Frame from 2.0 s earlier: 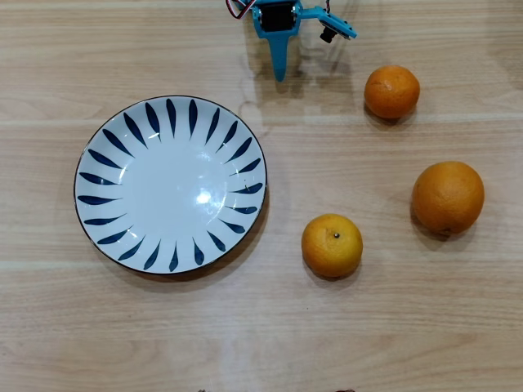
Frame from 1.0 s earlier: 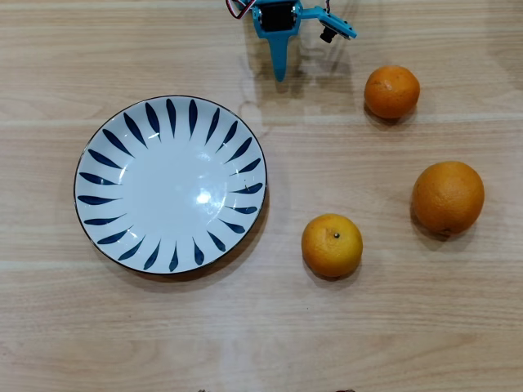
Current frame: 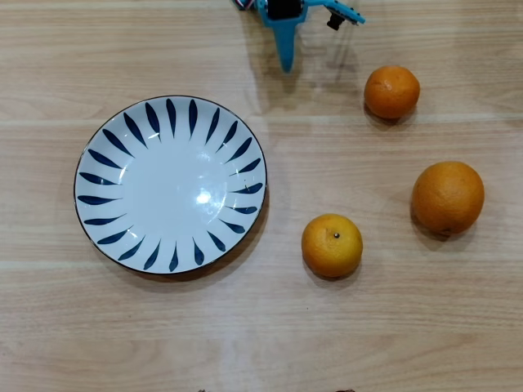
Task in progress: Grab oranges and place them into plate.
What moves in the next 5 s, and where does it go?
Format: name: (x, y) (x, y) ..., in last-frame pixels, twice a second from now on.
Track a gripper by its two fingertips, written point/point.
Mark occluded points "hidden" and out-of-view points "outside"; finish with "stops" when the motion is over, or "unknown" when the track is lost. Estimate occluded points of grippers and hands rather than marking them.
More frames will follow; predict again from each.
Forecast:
gripper: (287, 71)/(287, 71) (324, 37)/(324, 37) (343, 112)/(343, 113) (345, 150)/(343, 168) (343, 157)/(328, 205) (374, 195)/(314, 223) (385, 231)/(323, 250) (362, 243)/(300, 257) (361, 250)/(301, 263) (359, 254)/(322, 261) (359, 251)/(322, 262)

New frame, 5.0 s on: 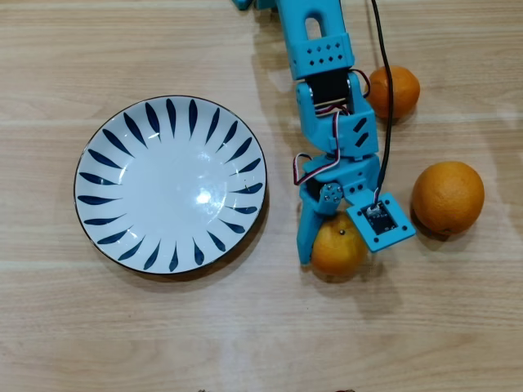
yellowish orange: (338, 244) (221, 165) (183, 129) (192, 131) (169, 177) (152, 203) stops
gripper: (359, 251)/(322, 262) (235, 180)/(187, 180) (203, 147)/(164, 143) (225, 124)/(190, 116) (247, 121)/(189, 114) (343, 29)/(278, 39) outside/(365, 1) (403, 50)/(382, 60) (413, 58)/(375, 73) (424, 75)/(381, 89) (427, 86)/(384, 99)

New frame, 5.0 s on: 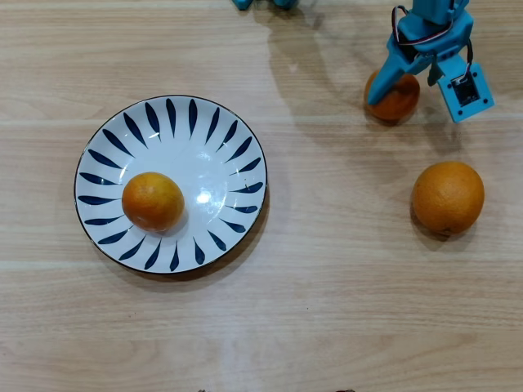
yellowish orange: (153, 202) (153, 202) (153, 202) (153, 202) (152, 203) (148, 209) (145, 215) (142, 217) (139, 219) stops
small dark orange: (392, 94) (394, 93) (392, 98) (344, 114) (203, 119) (194, 124) (186, 129) (185, 130) stops
gripper: (427, 86)/(384, 99) (417, 93)/(375, 104) (416, 94)/(382, 103) (386, 119)/(351, 133) (205, 110)/(166, 119) (187, 111)/(145, 118) (211, 117)/(185, 123) (330, 84)/(329, 84) (438, 101)/(438, 102) (487, 132)/(485, 133) (508, 143)/(467, 166)

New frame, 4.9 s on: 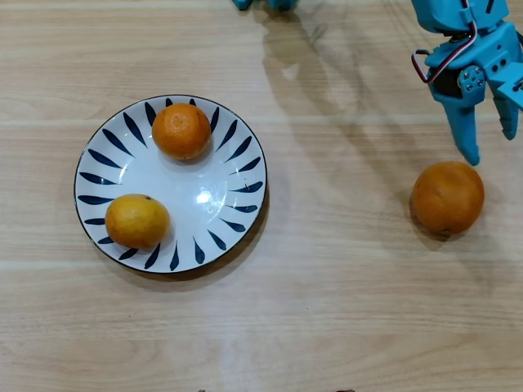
large orange: (448, 198) (448, 198) (448, 198) (448, 199) (429, 195) (332, 175) (235, 155) (215, 184) (225, 167) stops
gripper: (507, 145)/(483, 158) (501, 156)/(445, 183) (487, 184)/(435, 210) (479, 195)/(432, 218) (475, 197)/(434, 218) (319, 164)/(275, 179) (237, 153)/(192, 163) (248, 151)/(191, 164) (280, 125)/(271, 129) (283, 71)/(283, 71) (285, 89)/(285, 89)

